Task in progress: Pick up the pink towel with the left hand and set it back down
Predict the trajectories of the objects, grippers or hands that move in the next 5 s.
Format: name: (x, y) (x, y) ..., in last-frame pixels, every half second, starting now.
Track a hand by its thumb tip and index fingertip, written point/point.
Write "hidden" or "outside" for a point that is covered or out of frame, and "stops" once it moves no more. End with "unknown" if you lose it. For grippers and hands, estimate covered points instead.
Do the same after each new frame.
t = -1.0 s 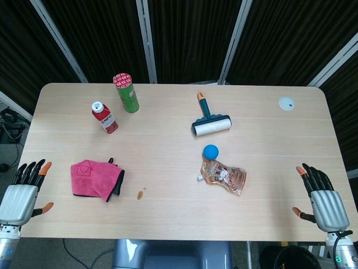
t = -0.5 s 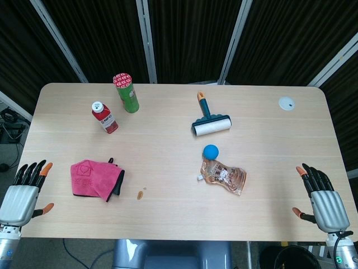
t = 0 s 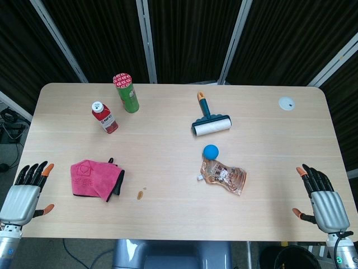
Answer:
pink towel: (97, 179) (97, 179) (97, 179) (98, 179) (106, 174) (124, 167) (147, 187) (147, 200) (135, 199) (110, 183) (96, 176)
left hand: (54, 205)/(54, 164) (64, 193)/(68, 155) (83, 188)/(89, 154) (92, 185)/(100, 161) (103, 177)/(105, 167) (119, 166)/(121, 162) (141, 185)/(144, 181) (142, 196)/(146, 190) (130, 195)/(133, 189) (105, 180)/(108, 174) (89, 175)/(93, 168)

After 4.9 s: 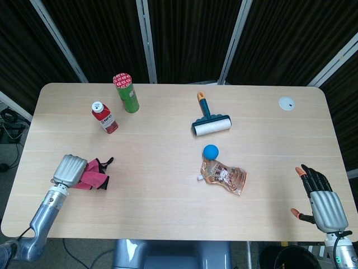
pink towel: (90, 175) (118, 183) (141, 189) (134, 180) (95, 159) (92, 154) (88, 169) (78, 177) (77, 183) (88, 187) (92, 189)
left hand: (83, 173)/(87, 166) (113, 182)/(116, 176) (137, 187)/(141, 182) (129, 178)/(132, 172) (87, 158)/(91, 151) (82, 155)/(86, 146) (78, 168)/(88, 130) (67, 174)/(77, 134) (67, 180)/(77, 138) (76, 185)/(89, 146) (76, 181)/(87, 141)

